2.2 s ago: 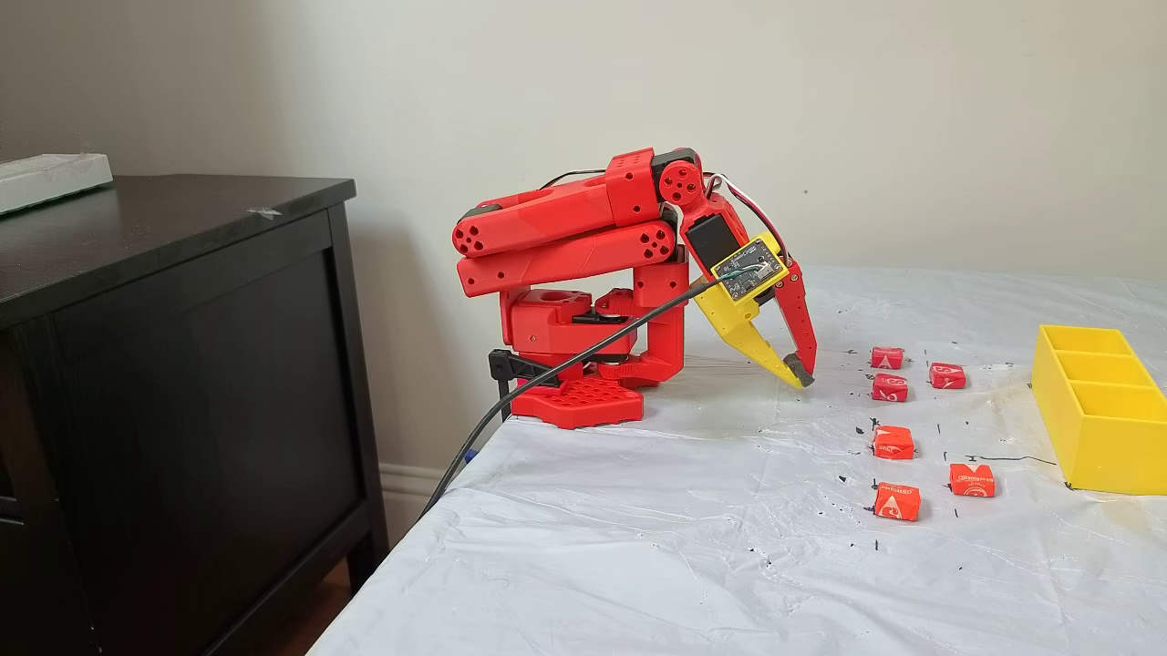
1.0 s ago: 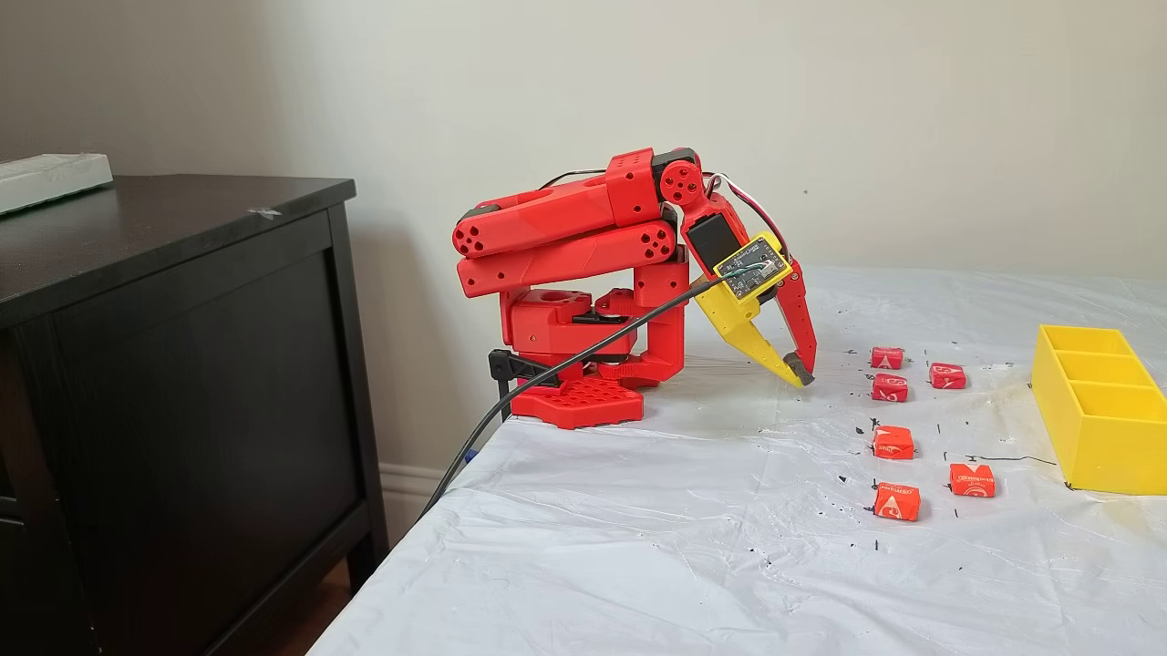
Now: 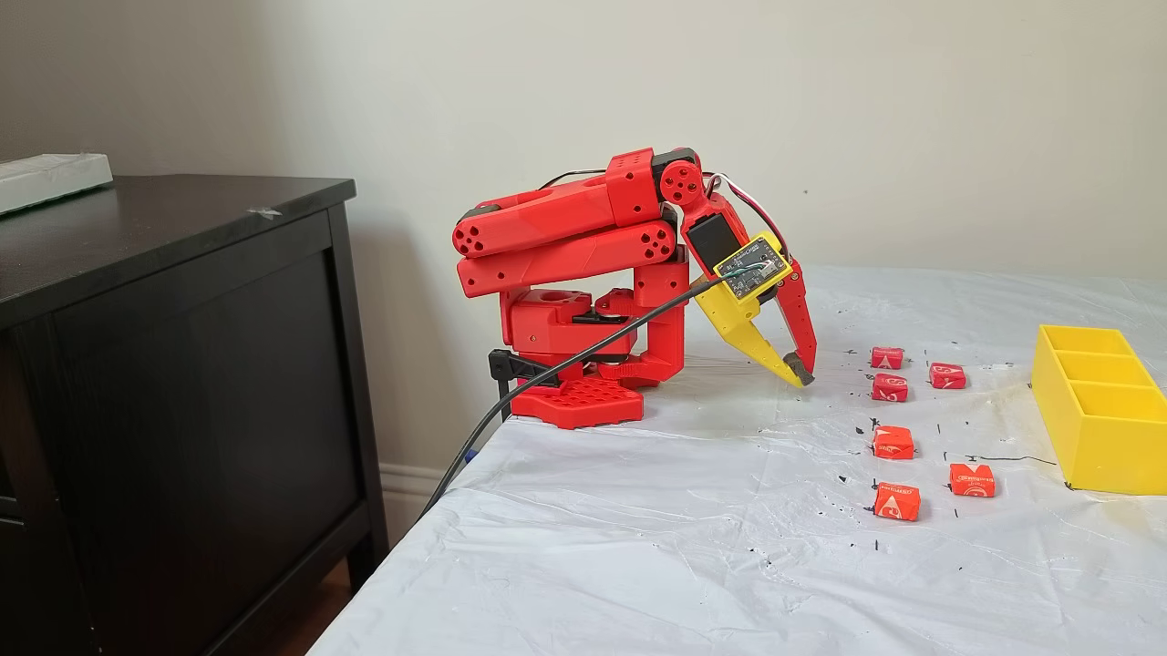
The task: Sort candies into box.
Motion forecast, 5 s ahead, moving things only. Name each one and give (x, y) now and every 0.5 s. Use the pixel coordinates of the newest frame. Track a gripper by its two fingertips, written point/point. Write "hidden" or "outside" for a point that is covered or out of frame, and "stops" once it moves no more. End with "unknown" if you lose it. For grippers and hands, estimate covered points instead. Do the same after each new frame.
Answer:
yellow and red gripper: (800, 386)/(810, 381) (800, 384)/(810, 378) (798, 343)/(807, 337) (798, 241)/(807, 234) (823, 185)/(832, 179) (864, 215)/(875, 211) (861, 246)/(872, 242) (862, 274)/(876, 273) (857, 305)/(898, 305) (846, 332)/(927, 332) (841, 349)/(922, 350)

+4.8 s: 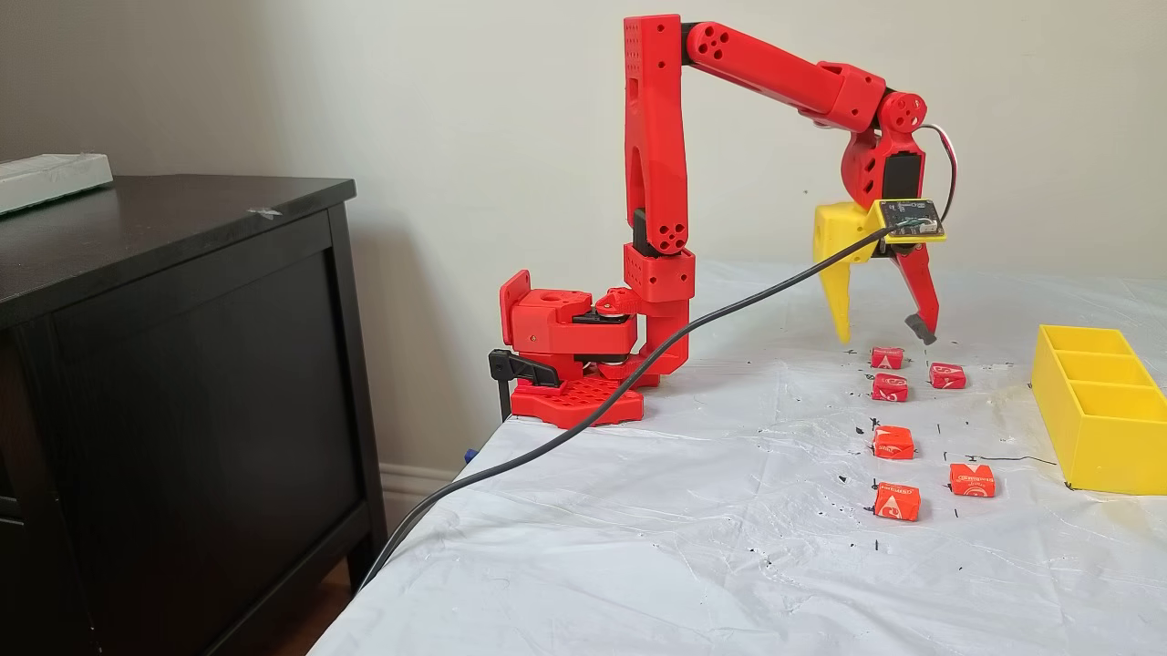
red wrapped candy: (886, 359) (886, 359) (886, 359) (886, 359) (886, 359) (888, 359) (918, 306) (993, 281) (1069, 290) (1079, 304) hidden
yellow and red gripper: (844, 341)/(928, 341) (837, 363)/(914, 364) (841, 363)/(923, 364) (850, 363)/(930, 362) (859, 363)/(931, 361) (866, 363)/(910, 361) (898, 313)/(938, 307) (974, 293)/(1014, 281) (1052, 305)/(1092, 289) (1062, 318)/(1119, 287) (1065, 315)/(1163, 250)

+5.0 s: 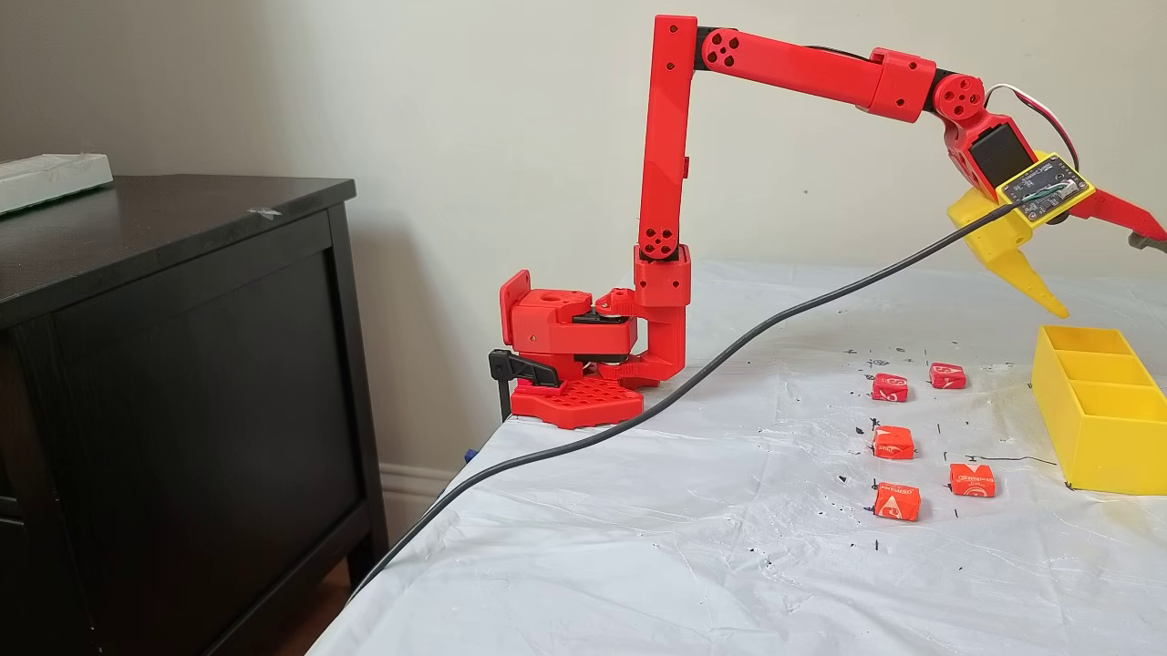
red wrapped candy: (946, 375) (946, 375) (946, 375) (946, 375) (946, 375) (942, 375) (1000, 349) (1074, 317) (1105, 319) (1100, 330) hidden
yellow and red gripper: (1065, 315)/(1163, 250) (1001, 301)/(1012, 299) (941, 321)/(988, 317) (923, 354)/(996, 349) (919, 380)/(996, 374) (921, 384)/(968, 381) (981, 361)/(1023, 352) (1056, 331)/(1100, 315) (1089, 335)/(1134, 317) (1081, 344)/(1143, 308) (1064, 345)/(1132, 293)

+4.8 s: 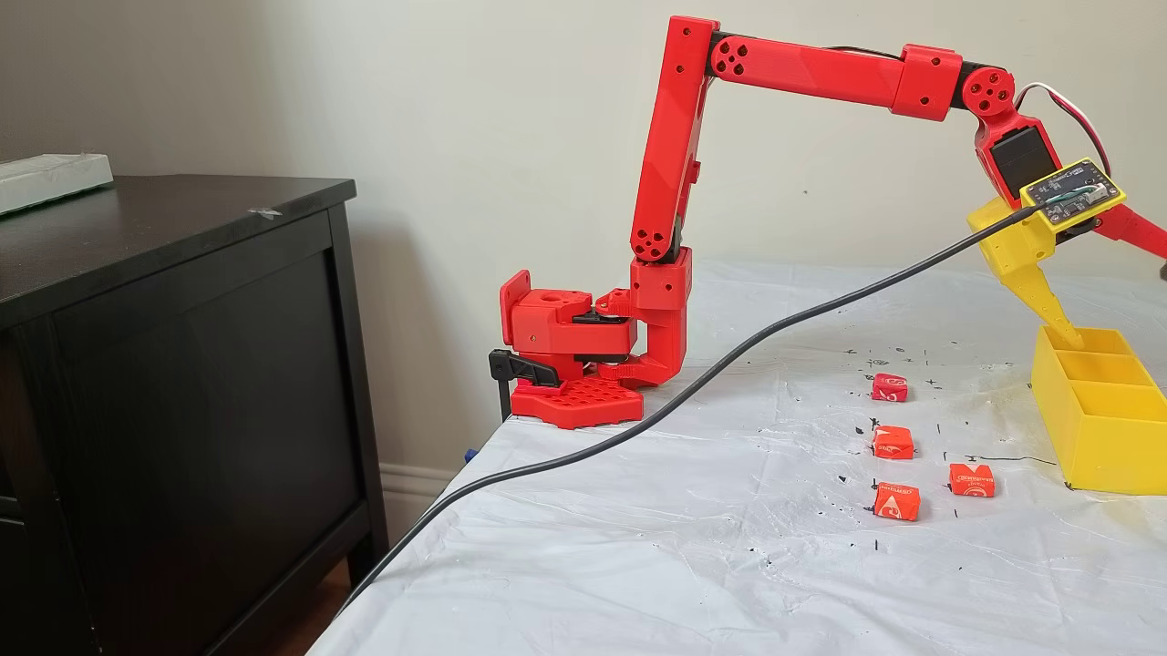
red wrapped candy: (890, 388) (890, 388) (890, 388) (890, 388) (890, 388) (890, 388) (882, 379) (981, 317) (1087, 344) hidden hidden
yellow and red gripper: (1081, 344)/(1165, 277) (1039, 346)/(1079, 318) (945, 337)/(957, 335) (859, 368)/(946, 361) (858, 377)/(952, 367) (854, 391)/(943, 384) (854, 388)/(913, 386) (959, 330)/(1005, 321) (1065, 361)/(1116, 346) (1074, 369)/(1144, 350) (1069, 374)/(1150, 354)

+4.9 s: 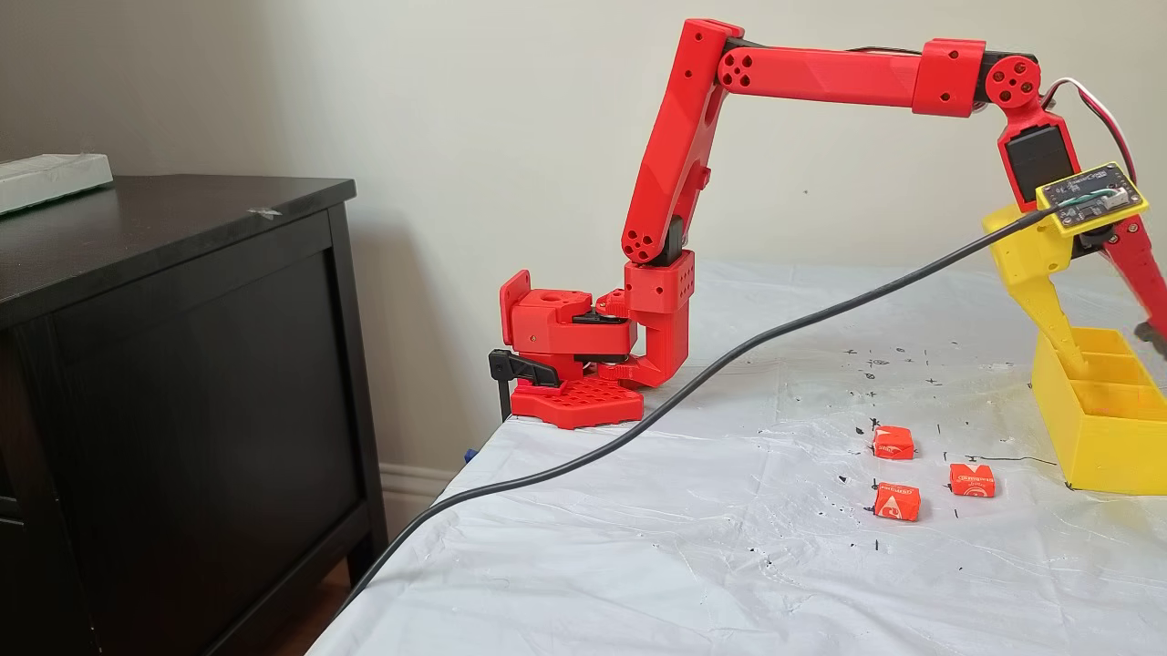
orange wrapped candy: (892, 441) (892, 441) (892, 441) (892, 441) (892, 441) (892, 441) (892, 441) (892, 441) (892, 441) (934, 373) (1028, 273)
yellow and red gripper: (1081, 375)/(1165, 354) (1021, 371)/(1083, 356) (960, 366)/(998, 358) (899, 361)/(914, 361) (878, 385)/(933, 384) (857, 410)/(952, 406) (857, 431)/(947, 432) (863, 446)/(949, 447) (868, 451)/(929, 449) (911, 384)/(959, 376) (1009, 289)/(1052, 267)

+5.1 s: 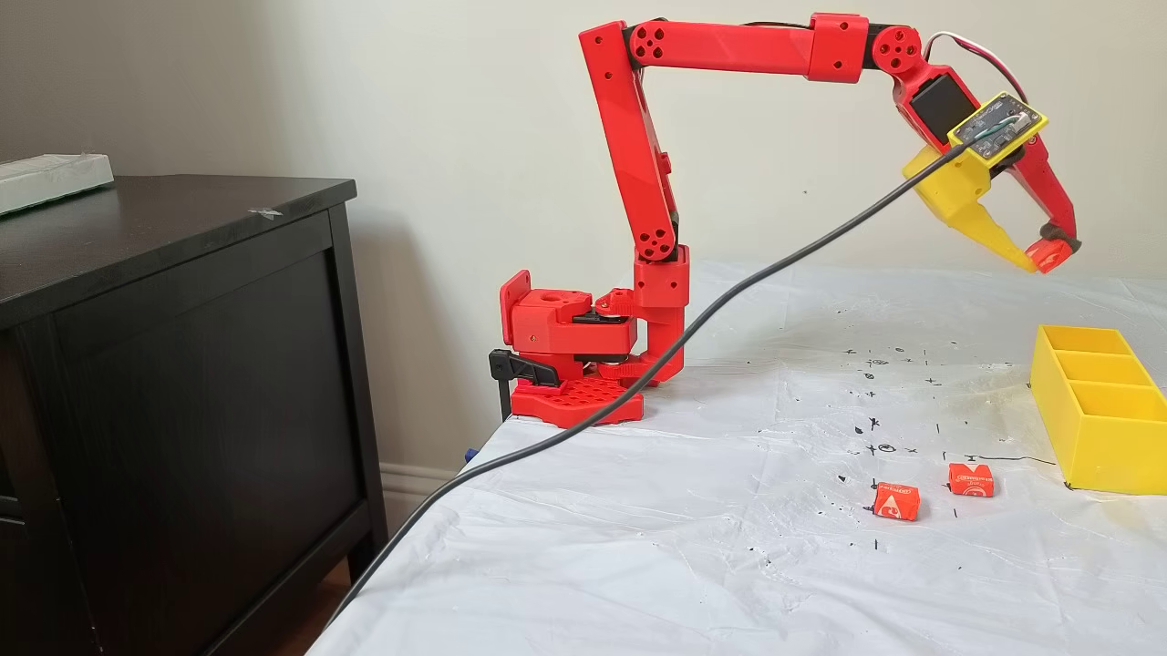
orange wrapped candy: (1048, 253) (1070, 275) (1083, 288) hidden hidden hidden hidden hidden hidden hidden hidden
yellow and red gripper: (1030, 272)/(1072, 246) (1053, 292)/(1094, 269) (1067, 304)/(1121, 265) (1069, 302)/(1154, 222) (1037, 304)/(1076, 270) (999, 306)/(1010, 301) (966, 342)/(979, 338) (954, 396)/(990, 394) (943, 413)/(1030, 410) (931, 437)/(1050, 437) (923, 466)/(1037, 471)

